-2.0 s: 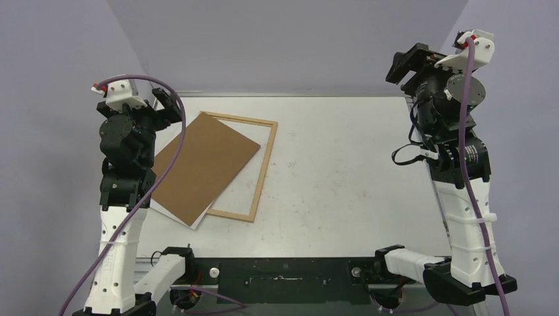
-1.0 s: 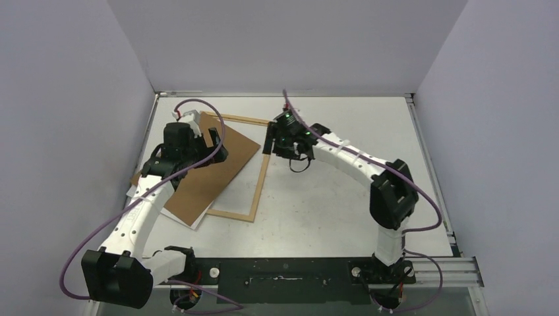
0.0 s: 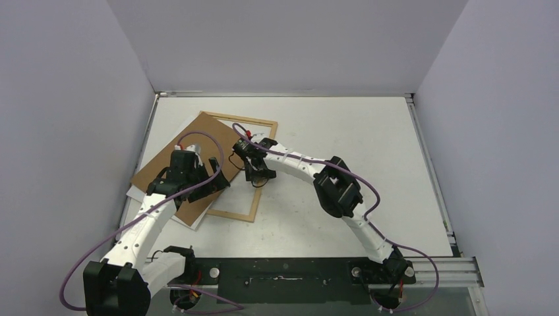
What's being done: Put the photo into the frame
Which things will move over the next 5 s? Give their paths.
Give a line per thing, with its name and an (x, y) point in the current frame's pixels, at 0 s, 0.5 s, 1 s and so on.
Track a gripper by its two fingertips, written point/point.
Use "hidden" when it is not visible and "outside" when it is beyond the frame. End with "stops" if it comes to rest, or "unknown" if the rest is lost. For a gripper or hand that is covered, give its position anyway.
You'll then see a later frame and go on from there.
wooden picture frame: (225, 164) (231, 166) (275, 170) (294, 169) (312, 168) (327, 168) stops
brown backing board: (196, 166) (199, 168) (245, 174) (265, 173) (284, 173) (300, 173) (300, 173) (300, 173) (298, 171) (296, 169) (295, 164)
white photo sheet: (193, 169) (197, 171) (242, 178) (262, 178) (282, 177) (298, 177) (298, 177) (298, 177) (295, 175) (293, 173) (292, 169)
cream mat border: (195, 169) (199, 171) (244, 178) (264, 178) (283, 177) (300, 177) (300, 177) (300, 177) (297, 175) (295, 173) (293, 169)
robot's left gripper: (209, 193)/(229, 184) (212, 193)/(231, 185) (215, 182)/(237, 178) (219, 168)/(240, 165) (231, 163)/(250, 159) (236, 165)/(254, 160) (240, 169)/(254, 164) (242, 170)/(255, 165) stops
robot's right gripper: (255, 178)/(266, 177) (265, 178)/(269, 178) (313, 180)/(317, 180) (350, 174)/(354, 174) (367, 177)/(375, 177) (357, 172)/(378, 177) (324, 185)/(338, 197) (321, 187)/(333, 200) (317, 191)/(328, 204) (315, 183)/(323, 195) (312, 170)/(316, 179)

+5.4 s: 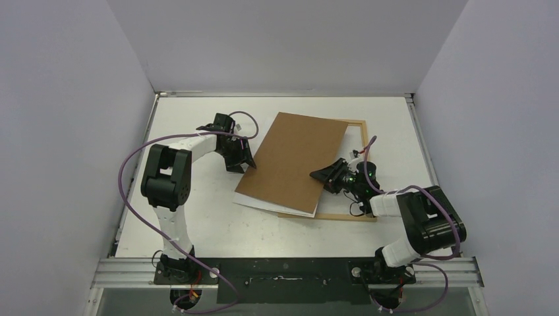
wooden picture frame: (327, 168) (327, 168) (327, 168) (327, 168) (327, 168) (327, 168) (327, 167) (331, 166) (335, 164) stops
brown backing board: (293, 161) (269, 162) (236, 166) (231, 169) (231, 172) stops
white photo sheet: (291, 166) (267, 167) (235, 172) (231, 175) stops
cream mat border: (292, 166) (268, 167) (236, 172) (231, 175) (232, 177) stops
robot's left gripper: (246, 172)/(255, 167) (220, 173)/(235, 166) (195, 175)/(211, 166) (198, 190)/(213, 182) (196, 190)/(210, 181) (195, 189)/(209, 181) (195, 189)/(209, 180) (193, 191)/(208, 182) (191, 201)/(209, 190) (201, 195)/(217, 183) (211, 196)/(229, 188)
robot's right gripper: (311, 174)/(312, 177) (302, 168)/(302, 168) (259, 174)/(260, 174) (252, 177)/(258, 180) (257, 176)/(262, 181) (264, 182)/(269, 185) (271, 189)/(278, 190) (268, 213)/(275, 212) (260, 215)/(270, 213) (281, 205)/(294, 204) (273, 202)/(288, 204)

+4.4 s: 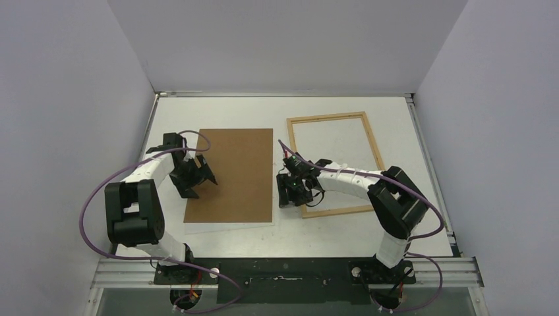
brown backing board: (232, 175) (232, 175) (232, 175) (232, 175) (225, 173) (219, 169) stops
white photo sheet: (231, 179) (231, 179) (231, 179) (231, 179) (225, 177) (219, 174) stops
cream mat border: (233, 179) (233, 179) (233, 179) (233, 179) (227, 177) (221, 174) stops
robot's left gripper: (200, 196)/(216, 184) (215, 196)/(233, 188) (179, 192)/(201, 181) (184, 207)/(204, 196) (181, 203)/(199, 190) (177, 192)/(196, 180) (168, 191)/(187, 178) (171, 190)/(189, 178) (184, 190)/(198, 178) (192, 192)/(206, 178) (169, 174)/(189, 164)
robot's right gripper: (280, 206)/(293, 205) (274, 202)/(288, 204) (265, 199)/(281, 205) (260, 194)/(276, 201) (249, 192)/(263, 198) (239, 188)/(251, 195) (240, 185)/(254, 190) (245, 183)/(261, 188) (238, 180)/(252, 187) (235, 171)/(247, 180) (246, 179)/(262, 185)

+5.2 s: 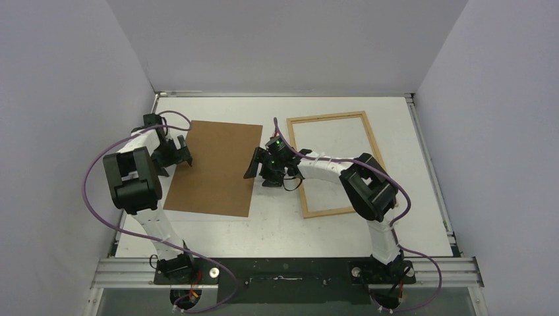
wooden picture frame: (338, 162) (338, 162) (338, 162) (338, 162) (338, 162) (338, 162) (338, 162) (338, 162) (338, 162) (344, 162) (354, 162)
brown backing board: (217, 168) (216, 167) (217, 165) (230, 162) (242, 160) (229, 160) (204, 162) (198, 162) stops
white photo sheet: (217, 173) (216, 172) (218, 170) (231, 167) (244, 166) (239, 167) stops
cream mat border: (218, 173) (218, 173) (220, 171) (232, 168) (246, 167) stops
robot's left gripper: (170, 175)/(190, 165) (174, 176)/(192, 166) (176, 175)/(192, 164) (192, 176)/(205, 164) (209, 179)/(221, 167) (197, 182)/(210, 169) (179, 168)/(193, 155) (200, 167)/(215, 155) (240, 162)/(253, 153) (257, 169)/(268, 161) (257, 176)/(267, 171)
robot's right gripper: (245, 177)/(261, 183) (237, 173)/(252, 180) (238, 165)/(251, 175) (254, 158)/(267, 168) (269, 148)/(283, 157) (257, 142)/(269, 151) (212, 162)/(223, 169) (260, 144)/(275, 150) (274, 159)/(290, 163) (283, 161)/(297, 165) (293, 179)/(309, 183)

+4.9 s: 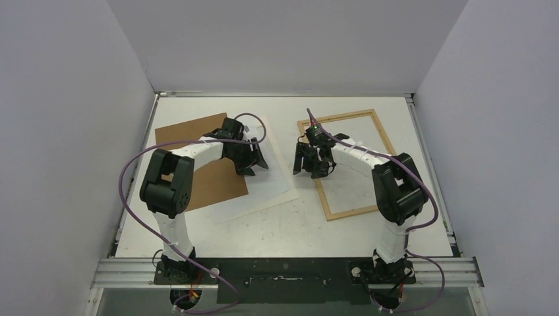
brown backing board: (198, 162) (198, 162) (196, 162) (193, 161) (192, 161) (192, 161) (192, 161) (189, 161) (183, 160) stops
white photo sheet: (236, 168) (235, 168) (231, 168) (228, 168) (227, 168) (227, 168) (226, 169) (219, 173) (212, 179) stops
cream mat border: (244, 168) (243, 168) (240, 168) (238, 168) (238, 168) (238, 168) (237, 169) (230, 173) (224, 181) stops
robot's left gripper: (257, 173)/(267, 168) (259, 185)/(269, 182) (254, 187)/(264, 184) (241, 194)/(252, 192) (256, 171)/(267, 169) (282, 180)/(291, 178) (281, 187)/(288, 185) (265, 202)/(270, 202) (246, 217)/(252, 217) (239, 215)/(245, 213) (230, 209)/(235, 206)
robot's right gripper: (294, 173)/(310, 177) (283, 182)/(297, 190) (276, 180)/(287, 190) (277, 182)/(289, 190) (293, 184)/(298, 186) (296, 192)/(303, 193) (297, 193)/(302, 194) (294, 194)/(299, 195) (288, 194)/(295, 195) (273, 216)/(277, 214) (261, 224)/(269, 217)

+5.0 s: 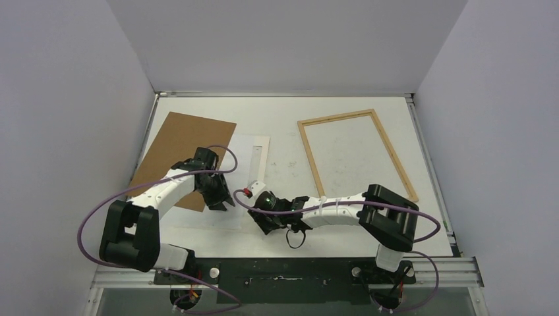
brown backing board: (183, 160) (183, 160) (183, 160) (183, 160) (182, 158) (176, 150) stops
white photo sheet: (212, 179) (212, 179) (212, 179) (212, 179) (211, 175) (206, 162) (204, 158) stops
cream mat border: (224, 181) (224, 181) (224, 181) (224, 181) (222, 176) (218, 162) (215, 158) stops
robot's left gripper: (228, 209)/(234, 205) (225, 207)/(231, 203) (219, 226)/(233, 216) (228, 238)/(245, 228) (241, 228)/(255, 218) (247, 203)/(258, 195) (217, 199)/(230, 189) (213, 181)/(222, 174) (229, 181)/(234, 178) (229, 181)/(234, 178) (224, 182)/(231, 177)
robot's right gripper: (261, 224)/(268, 216) (260, 223)/(268, 215) (266, 224)/(274, 217) (279, 207)/(290, 204) (270, 195)/(281, 200) (268, 192)/(279, 197) (261, 181)/(272, 186) (252, 170)/(266, 175) (249, 169)/(262, 176) (241, 167)/(253, 175) (244, 166)/(256, 173)

